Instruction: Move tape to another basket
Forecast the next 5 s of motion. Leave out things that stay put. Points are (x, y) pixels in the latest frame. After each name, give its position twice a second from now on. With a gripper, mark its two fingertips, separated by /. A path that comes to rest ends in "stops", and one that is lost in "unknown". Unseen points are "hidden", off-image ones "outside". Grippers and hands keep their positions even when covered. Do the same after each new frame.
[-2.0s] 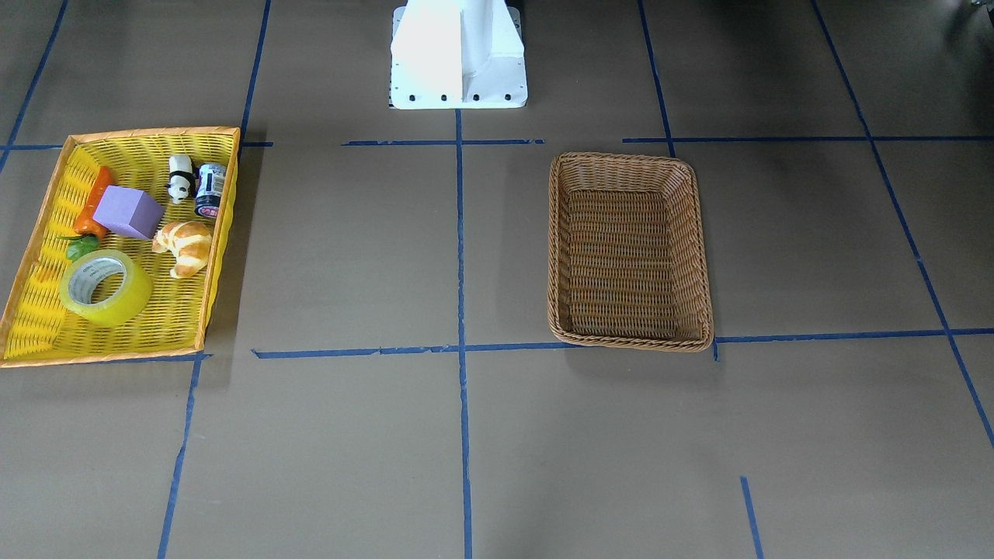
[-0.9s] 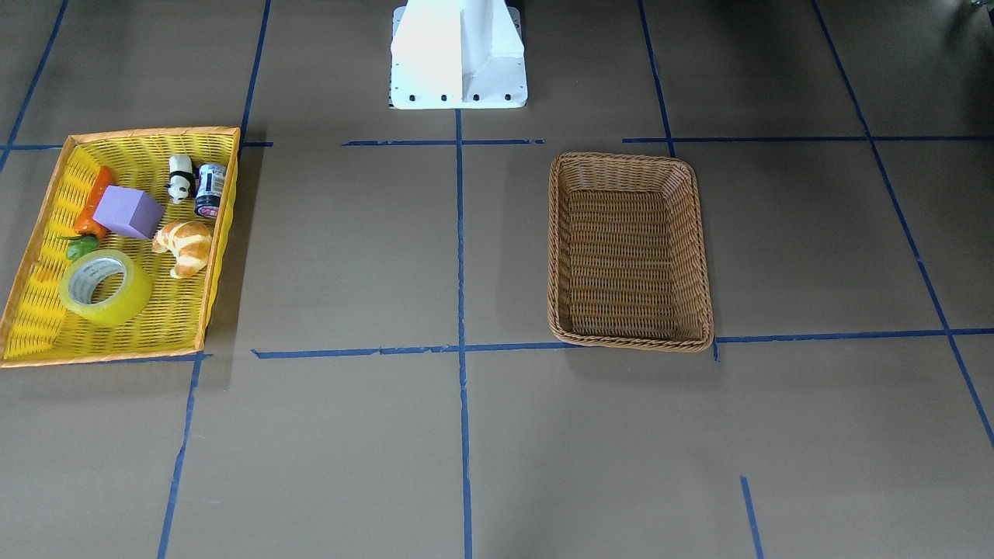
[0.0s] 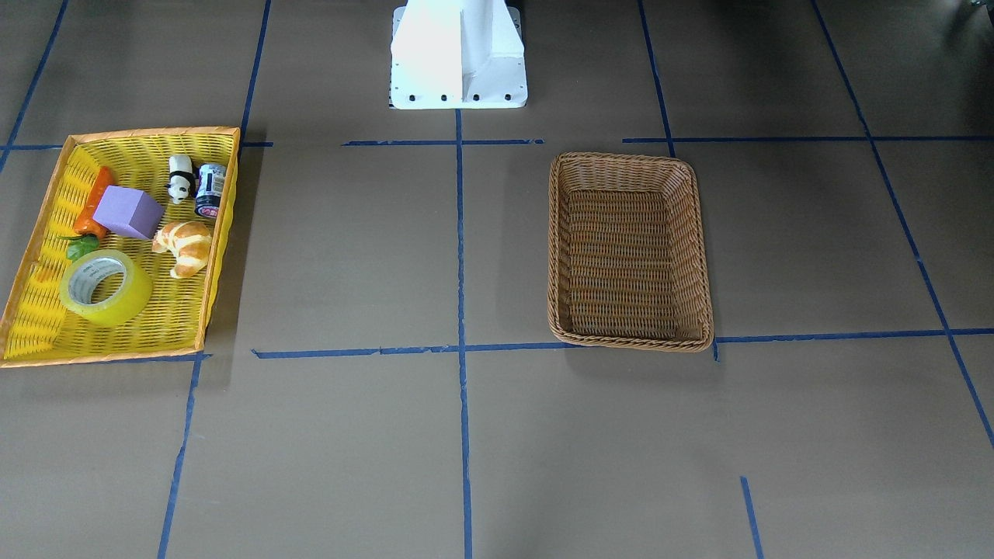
yellow tape roll: (106, 289) (106, 289) (106, 289) (106, 289) (106, 289) (106, 289) (106, 289) (108, 285) (111, 281) (127, 276) (219, 259)
robot's right gripper: outside outside outside (37, 257)/outside (77, 264)/(15, 271) (89, 274)/(34, 281) (90, 278)/(43, 283) (92, 280)/(51, 285) (81, 282)/(63, 284) (89, 276)/(75, 278) (190, 259)/(178, 261)

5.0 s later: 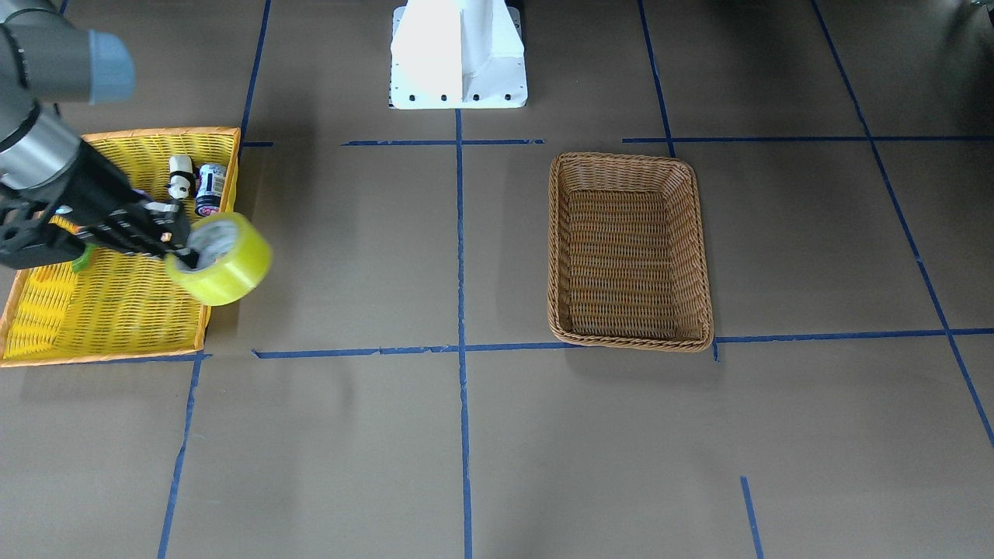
yellow tape roll: (219, 259) (281, 203) (328, 142) (332, 72) (332, 34) (339, 11) (353, 7) (368, 3) (381, 1) (388, 0) (398, 0)
robot's left gripper: outside (869, 251)/(820, 242) (701, 218)/(655, 201) (524, 135)/(492, 92) (445, 21)/outside outside outside outside outside outside outside
robot's right gripper: (190, 259)/(178, 261) (291, 212)/(282, 215) (319, 153)/(313, 158) (330, 80)/(327, 89) (333, 19)/(334, 29) outside/(359, 10) outside outside outside outside outside

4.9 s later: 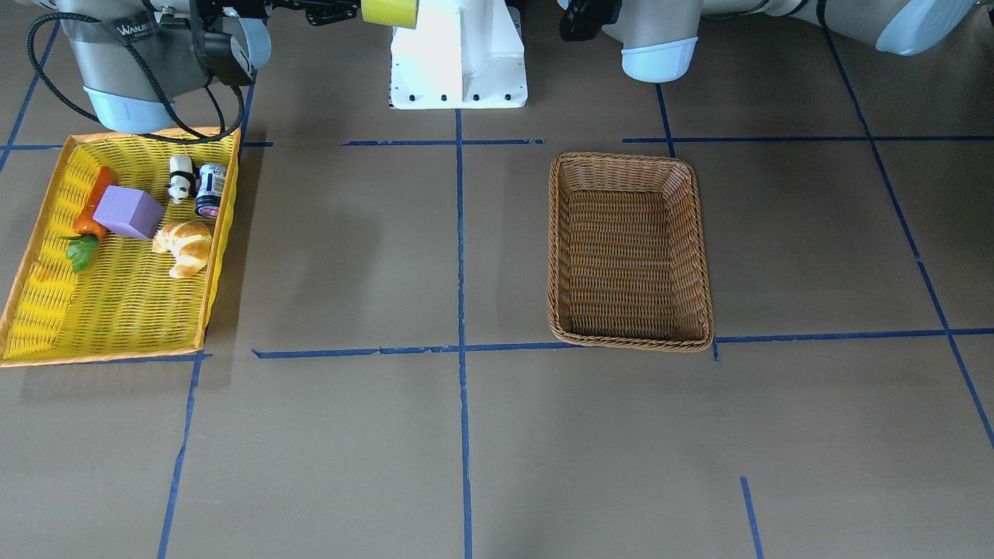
yellow tape roll: (391, 0) (414, 1) (436, 1) (478, 13) (529, 56) (582, 118) (636, 180) (646, 209) (641, 225) (635, 241) (634, 244)
robot's left gripper: outside outside outside outside (499, 62)/(499, 61) (554, 164)/(554, 164) (613, 192)/(613, 192) (614, 226)/(613, 226) (606, 248)/(606, 248) (605, 250)/(603, 250) (633, 241)/(582, 243)
robot's right gripper: outside outside outside/(389, 10) outside/(354, 33) (287, 103)/(272, 139) (182, 193)/(154, 214) (134, 228)/(95, 242) (134, 231)/(94, 244) (142, 233)/(101, 247) stops

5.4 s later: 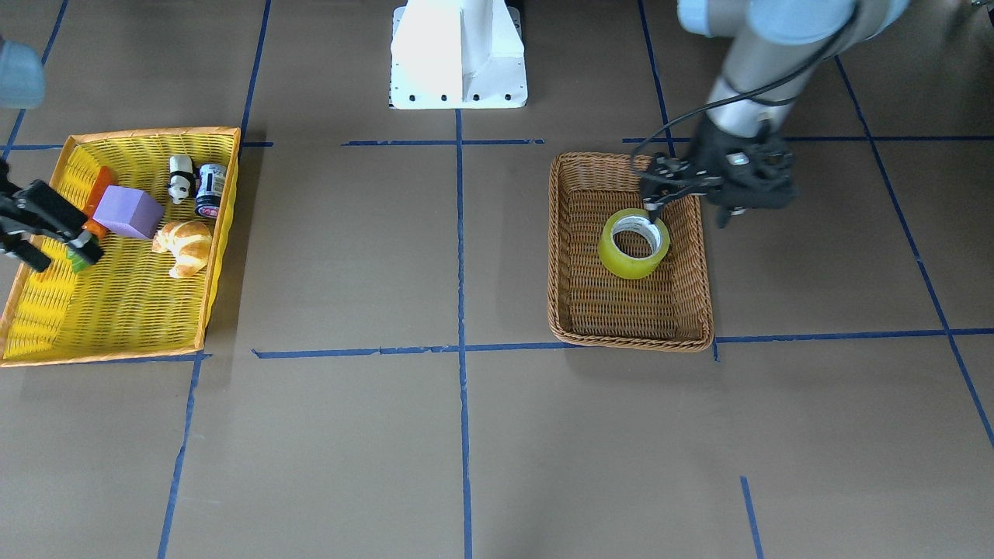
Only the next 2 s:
robot's left gripper: (715, 225)/(653, 221) (946, 223)/(873, 209) outside outside outside
robot's right gripper: (94, 255)/(44, 263) outside outside outside outside

